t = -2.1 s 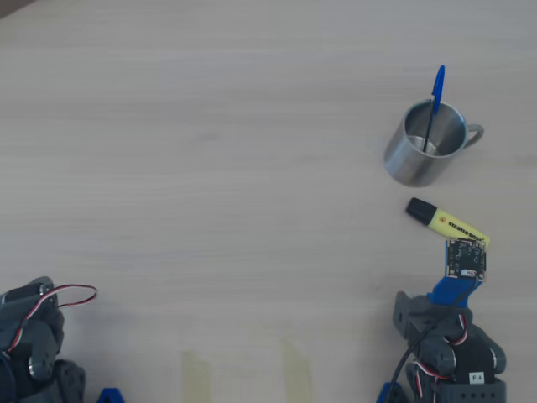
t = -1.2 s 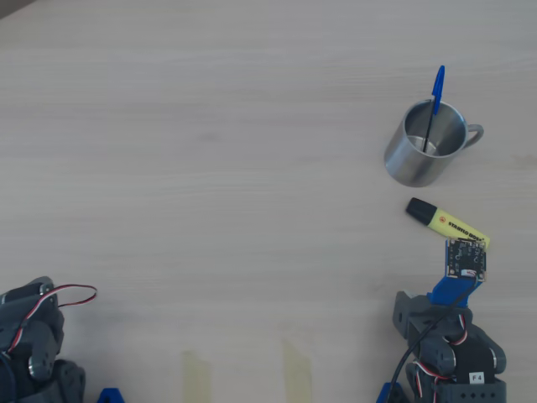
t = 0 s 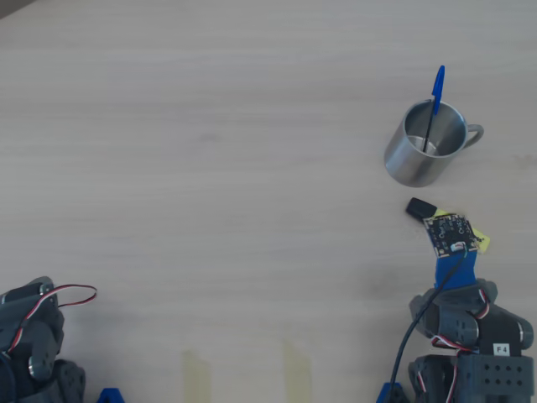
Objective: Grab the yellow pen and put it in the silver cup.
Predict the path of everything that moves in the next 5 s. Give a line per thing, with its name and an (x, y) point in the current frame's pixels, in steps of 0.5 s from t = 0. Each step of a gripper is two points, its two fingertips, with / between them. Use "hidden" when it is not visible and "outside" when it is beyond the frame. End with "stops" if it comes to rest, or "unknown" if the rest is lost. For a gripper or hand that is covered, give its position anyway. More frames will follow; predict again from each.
gripper: (422, 282)/(459, 308) (434, 261)/(478, 280) (430, 252)/(477, 262) (418, 238)/(465, 240) (440, 240)/(487, 248) (437, 238)/(481, 246) (435, 224)/(479, 229) (424, 228)/(465, 232) (422, 229)/(463, 232) (422, 232)/(463, 236) (421, 234)/(446, 236)

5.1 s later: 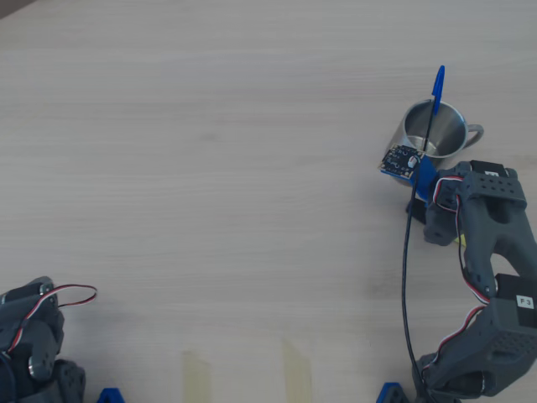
yellow highlighter pen: (448, 225) (446, 228) (445, 231) (444, 233) (443, 235) (444, 235) (445, 224) (439, 206) (412, 198) (396, 178) (393, 149)
gripper: (422, 233)/(445, 236) (421, 233)/(439, 234) (421, 233)/(439, 234) (421, 233)/(436, 234) (421, 232)/(434, 234) (422, 235)/(435, 236) (423, 211)/(437, 212) (420, 187)/(434, 189) (390, 179)/(404, 182) (362, 148)/(376, 152) (354, 127)/(366, 134)

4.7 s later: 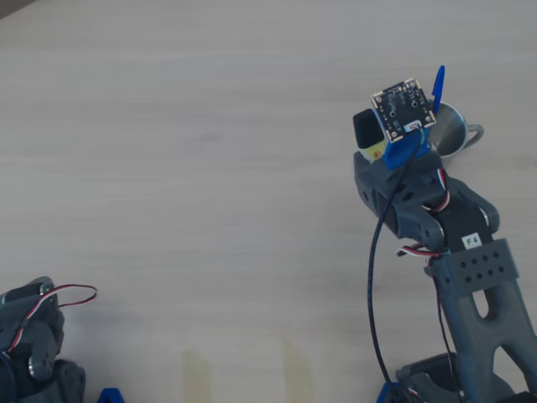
yellow highlighter pen: (391, 168) (394, 136) (397, 105) (408, 78) (446, 80) (467, 83) (475, 85) (481, 84) (480, 84) (466, 96) (456, 107)
gripper: (360, 138)/(373, 144) (356, 108)/(366, 116) (369, 75)/(375, 85) (410, 53)/(414, 62) (464, 61)/(469, 69) (472, 61)/(480, 69) (465, 67)/(473, 74) (487, 56)/(495, 64) (478, 58)/(486, 65) (464, 73)/(472, 80) (455, 85)/(462, 92)

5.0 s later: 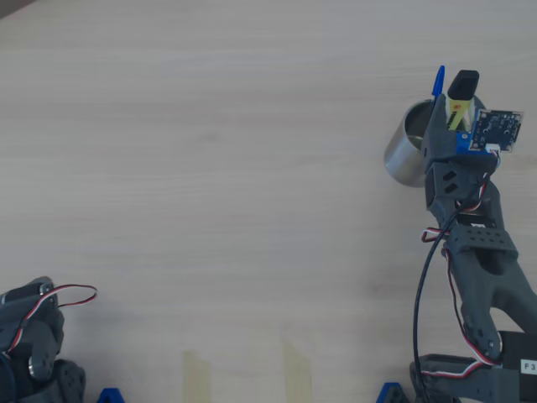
yellow highlighter pen: (456, 107) (448, 119) (446, 123) (438, 123) (435, 123) hidden hidden hidden (432, 148) stops
blue ballpoint pen: (433, 111) (430, 111) (429, 111) (420, 111) stops
gripper: (455, 85)/(462, 92) (447, 96)/(454, 104) (444, 100)/(452, 108) (438, 99)/(446, 107) (434, 99)/(452, 116) (432, 95)/(459, 120) (426, 95)/(451, 121) (433, 104)/(456, 129) (439, 141)/(461, 162) (445, 158)/(466, 175) (440, 175)/(462, 195)

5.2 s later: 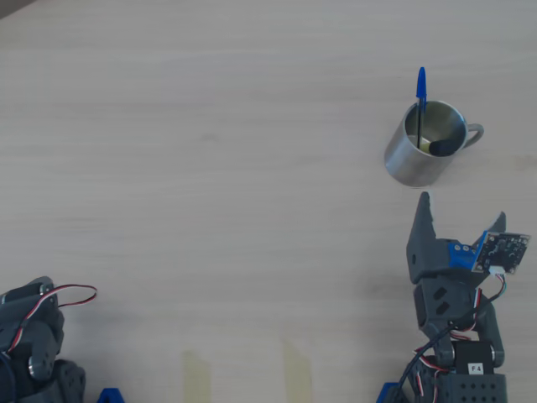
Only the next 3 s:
gripper: (434, 185)/(457, 207) (415, 229)/(440, 258) (409, 271)/(437, 304) (407, 286)/(437, 319) (406, 285)/(424, 304) (407, 286)/(407, 286) (407, 286)/(407, 286)

